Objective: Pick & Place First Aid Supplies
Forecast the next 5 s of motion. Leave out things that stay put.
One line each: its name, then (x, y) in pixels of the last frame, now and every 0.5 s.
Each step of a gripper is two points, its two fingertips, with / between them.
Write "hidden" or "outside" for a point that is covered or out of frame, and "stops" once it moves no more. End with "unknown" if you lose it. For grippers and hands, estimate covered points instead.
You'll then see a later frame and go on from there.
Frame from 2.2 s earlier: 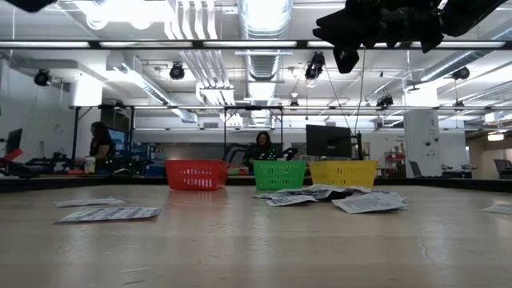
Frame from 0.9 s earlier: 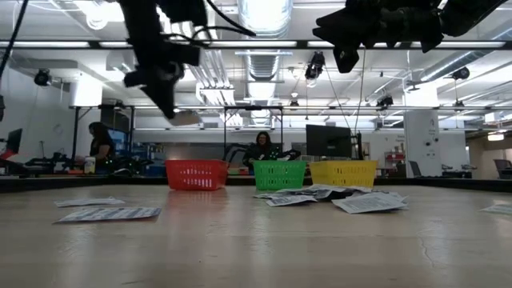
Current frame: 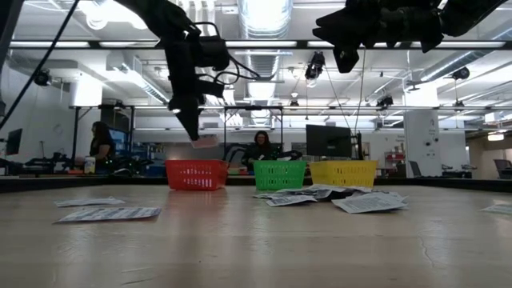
small white packet: (205, 142) (202, 168) (194, 174) stops
robot's left gripper: (190, 139)/(190, 139) (189, 159)/(189, 159) (184, 167)/(184, 167) (188, 167)/(188, 168) (199, 148)/(198, 152) (136, 117)/(138, 111) (81, 120)/(80, 110) (65, 163)/(60, 158) (65, 187)/(55, 189) (72, 194)/(61, 196) (71, 200)/(61, 203)

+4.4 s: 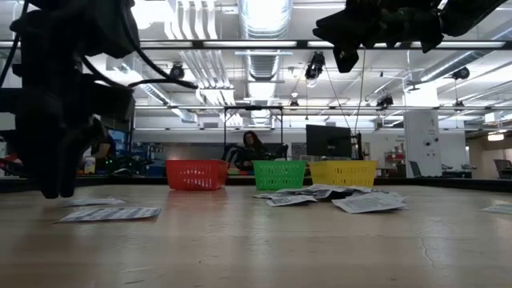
crinkled white printed packet: (90, 202) (93, 202) (97, 201) (98, 196) (141, 128) hidden hidden (209, 23) (247, 42) (268, 54) (265, 55)
robot's left gripper: (67, 194)/(55, 196) (69, 200)/(57, 203) (74, 201)/(68, 203) (77, 201)/(77, 201) (117, 148)/(117, 148) (193, 7)/(193, 7) outside (194, 49)/(194, 49) (239, 58)/(239, 58) (249, 58)/(249, 58) (233, 65)/(233, 65)
robot's right gripper: (315, 27)/(312, 33) (315, 26)/(312, 34) (315, 27)/(312, 33) (315, 26)/(312, 34) (315, 27)/(312, 33) (315, 26)/(312, 34) (315, 26)/(312, 33) (315, 23)/(313, 30) (298, 17)/(295, 28) (279, 21)/(276, 42) (273, 37)/(271, 56)

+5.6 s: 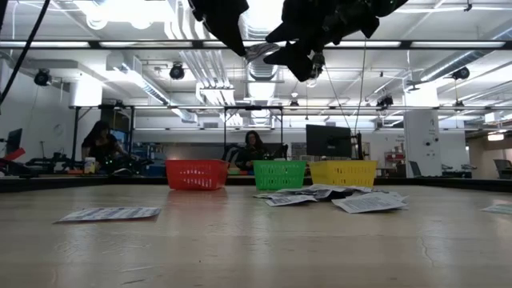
crinkled white printed packet: (262, 53) (267, 53) (238, 56) (188, 173) (181, 190) (181, 190) (181, 190) (181, 190) (187, 188) (199, 130) (217, 70)
robot's left gripper: (239, 57)/(239, 57) (243, 55)/(243, 55) (224, 55)/(225, 56) (209, 48)/(209, 48) (184, 97)/(184, 97) (183, 148)/(187, 149) (164, 171)/(170, 172) (162, 192)/(168, 195) (152, 214)/(155, 216) (169, 180)/(169, 180) outside
robot's right gripper: (267, 41)/(265, 60) (264, 44)/(264, 52) (268, 54)/(268, 54) (263, 50)/(263, 50) (267, 50)/(267, 50) (275, 44)/(275, 44) (280, 42)/(280, 42) stops

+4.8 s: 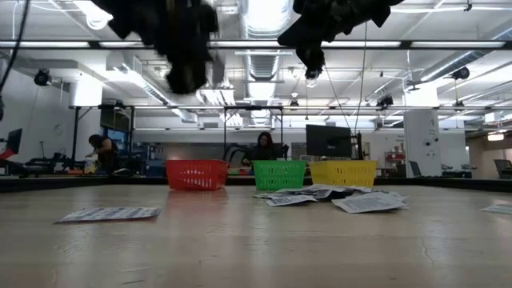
crinkled white printed packet: (217, 70) hidden (163, 104) (188, 105) (204, 131) (199, 172) (198, 178) stops
robot's left gripper: (214, 68)/(214, 68) outside (199, 18)/(199, 18) (190, 94)/(190, 94) (196, 142)/(196, 142) (190, 168)/(190, 168) (185, 160)/(189, 160) (171, 106)/(175, 99) (130, 129)/(123, 119) (109, 186)/(99, 184) (103, 195)/(88, 194)

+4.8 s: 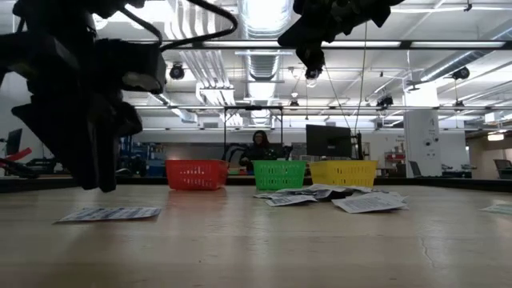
flat white packet with striped print: (110, 214) (112, 212) (115, 209) (128, 178) (186, 30) hidden hidden hidden (241, 39) stops
robot's left gripper: (109, 188)/(97, 187) (95, 225)/(79, 230) (95, 230)/(90, 232) (109, 203)/(109, 203) (171, 55)/(171, 55) outside (208, 49)/(208, 49) (226, 39)/(226, 39) (219, 46)/(219, 46) stops
robot's right gripper: (279, 42)/(279, 42) (279, 42)/(279, 42) (279, 42)/(279, 42) (279, 42)/(279, 42) (289, 21)/(289, 21) outside outside (273, 5)/(267, 30) (259, 3)/(255, 32) (254, 17)/(252, 44) (247, 27)/(246, 50)

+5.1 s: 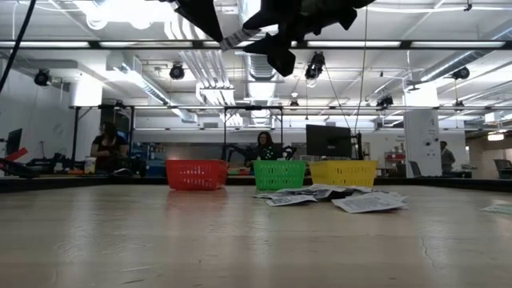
flat white packet with striped print: (240, 38) (242, 43) (234, 58) (218, 79) (202, 100) (197, 112) (200, 118) (200, 148) (202, 156) (200, 160) (199, 166)
robot's left gripper: (217, 43)/(217, 43) (218, 43)/(218, 43) (215, 35)/(216, 35) (165, 47)/(168, 51) (129, 77)/(134, 78) (119, 96)/(121, 93) (123, 100)/(125, 97) stops
robot's right gripper: (245, 29)/(245, 49) (245, 40)/(245, 40) (248, 48)/(248, 48) (241, 70)/(241, 70) (199, 93)/(199, 93) (212, 120)/(212, 120) (203, 113)/(203, 113) (199, 142)/(199, 142) (200, 152)/(200, 152) (198, 145)/(203, 150) (244, 103)/(248, 110)

